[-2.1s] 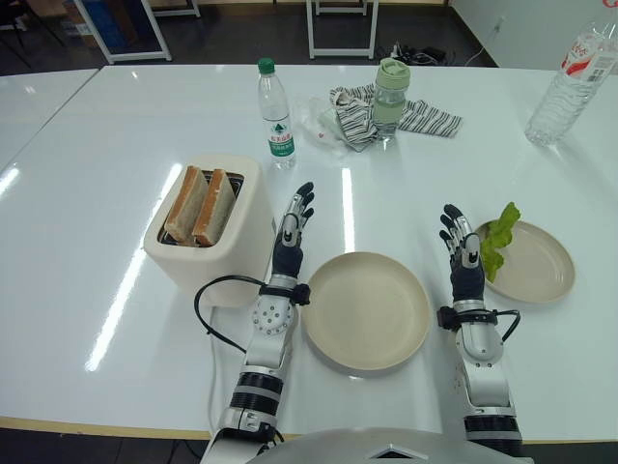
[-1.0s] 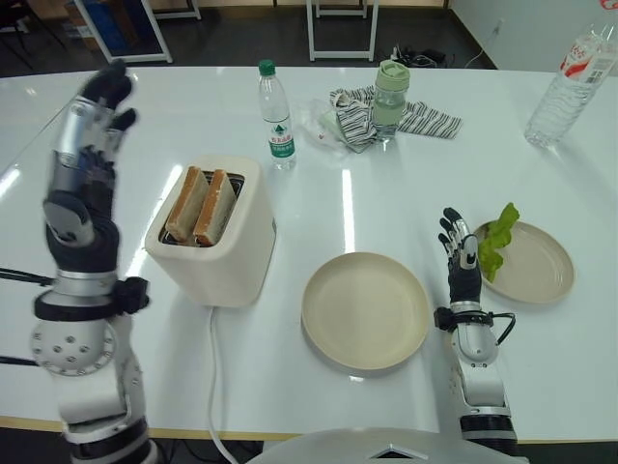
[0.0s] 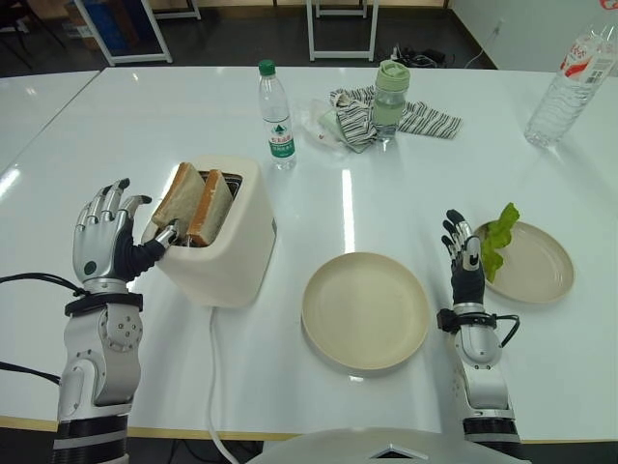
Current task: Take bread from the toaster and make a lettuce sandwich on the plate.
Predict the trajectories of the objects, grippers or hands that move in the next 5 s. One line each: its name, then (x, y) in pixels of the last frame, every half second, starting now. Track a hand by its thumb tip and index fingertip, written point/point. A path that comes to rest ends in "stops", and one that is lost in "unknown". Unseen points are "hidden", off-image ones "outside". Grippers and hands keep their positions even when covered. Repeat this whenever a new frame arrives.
white bread slice: (184, 209) (189, 208) (194, 197) (278, 222) (361, 274) (361, 311) (364, 344) (366, 354) stops
large beige plate: (366, 311) (366, 311) (366, 311) (366, 311) (366, 311) (362, 315) (360, 335) (361, 347) stops
left robot hand: (180, 223)/(150, 200) (180, 221)/(162, 204) (182, 203)/(167, 185) (258, 215)/(246, 192) (357, 255)/(350, 235) (381, 294)/(381, 275) (395, 324)/(398, 295) (378, 301)/(387, 248) (331, 276)/(361, 209) (295, 285)/(346, 222) (298, 286)/(348, 225)
right robot hand: (473, 260)/(449, 211) (475, 260)/(451, 211) (475, 260)/(452, 212) (477, 260)/(453, 212) (481, 258)/(458, 211) (486, 257)/(462, 209) (486, 258)/(462, 210) (493, 257)/(475, 199) (501, 242)/(519, 179) (493, 231)/(555, 185) (484, 250)/(529, 229)

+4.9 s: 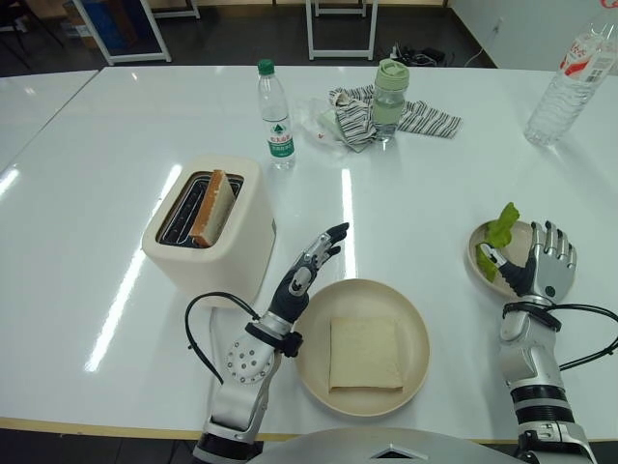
green lettuce leaf: (497, 242) (497, 238) (509, 202) (403, 303) (357, 339) (343, 346) (345, 349) (348, 353) (351, 357) stops
left robot hand: (297, 286)/(348, 224) (299, 287)/(350, 226) (299, 287)/(349, 227) (296, 274)/(338, 217) (296, 273)/(337, 216) (297, 274)/(338, 218) (298, 275)/(339, 220) stops
right robot hand: (482, 246)/(534, 223) (491, 266)/(508, 252) (505, 240)/(521, 223) (439, 298)/(430, 271) (395, 323)/(377, 305) (381, 331)/(365, 310) (390, 332)/(373, 312) (407, 319)/(396, 299) (425, 307)/(419, 287) (434, 305)/(431, 282) (406, 343)/(399, 310)

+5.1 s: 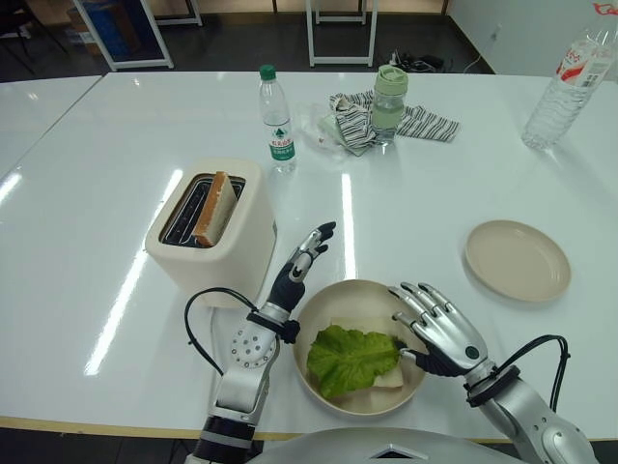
green lettuce leaf: (353, 360) (349, 360) (348, 360) (348, 360) (349, 359) (360, 355) (370, 345) (363, 350) stops
left robot hand: (295, 275)/(335, 223) (295, 276)/(335, 225) (298, 278)/(336, 227) (298, 278)/(336, 227) (298, 278)/(336, 228) (298, 279)/(336, 228) (298, 280)/(336, 230) (298, 280)/(336, 231) (301, 276)/(335, 227) (292, 247)/(297, 192) (221, 207)/(163, 130)
right robot hand: (401, 351)/(393, 316) (384, 345)/(380, 321) (374, 345)/(369, 323) (380, 360)/(375, 337) (383, 356)/(378, 338) (398, 339)/(391, 324) (409, 331)/(402, 317) (399, 345)/(393, 322) (404, 352)/(403, 291) (467, 307)/(472, 235) (490, 288)/(487, 229)

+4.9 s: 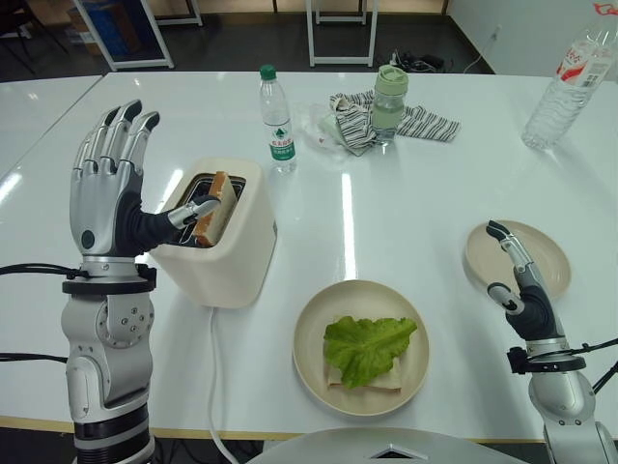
white bread slice: (217, 217) (217, 215) (216, 204) (219, 186) (285, 212) (347, 279) (361, 315) (363, 328) (366, 341) stops
left robot hand: (218, 200)/(157, 115) (232, 233)/(187, 188) (217, 216)/(191, 190) (210, 191)/(192, 171) (258, 196)/(232, 188) (320, 248)/(297, 244) (342, 283)/(324, 276) (346, 296)/(329, 289) (351, 310)/(333, 303) (352, 313)/(335, 305) (353, 318)/(337, 308)
right robot hand: (490, 288)/(487, 228) (492, 288)/(490, 230) (493, 289)/(490, 233) (491, 291)/(489, 236) (489, 291)/(488, 238) (487, 288)/(486, 237) (465, 315)/(460, 254) (429, 363)/(418, 283) (393, 411)/(376, 312) (381, 426)/(357, 344) (381, 427)/(355, 355)

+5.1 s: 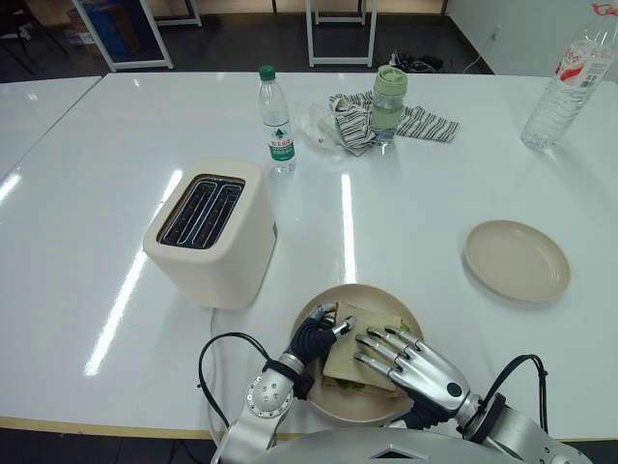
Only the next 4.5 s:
white bread slice: (363, 357) (360, 359) (359, 359) (359, 359) (359, 359) (360, 347) (364, 291) (376, 236) (374, 225) (373, 215)
white bread slice: (364, 346) (363, 348) (361, 347) (361, 347) (361, 347) (362, 336) (366, 280) (378, 222) (376, 213) (375, 203)
green lettuce leaf: (363, 350) (361, 351) (360, 351) (360, 351) (360, 351) (361, 340) (366, 284) (379, 228) (377, 218) (375, 208)
large beige plate: (357, 353) (354, 355) (354, 355) (354, 355) (354, 355) (355, 344) (361, 287) (373, 230) (371, 220) (370, 211)
left robot hand: (353, 319)/(337, 308) (358, 311)/(334, 225) (317, 288)/(314, 242) (294, 334)/(297, 311) (258, 424)/(266, 417) (288, 414)/(295, 404) (326, 362)/(332, 351) (346, 291)/(351, 279) (321, 268)/(333, 239) (297, 244)/(315, 198)
right robot hand: (381, 427)/(355, 356) (383, 427)/(354, 360) (388, 401)/(365, 325) (440, 363)/(424, 312) (466, 407)/(458, 396) (440, 420)/(431, 408) (407, 359)/(400, 348) (390, 293)/(387, 283) (417, 277)/(407, 249) (444, 262)/(428, 215)

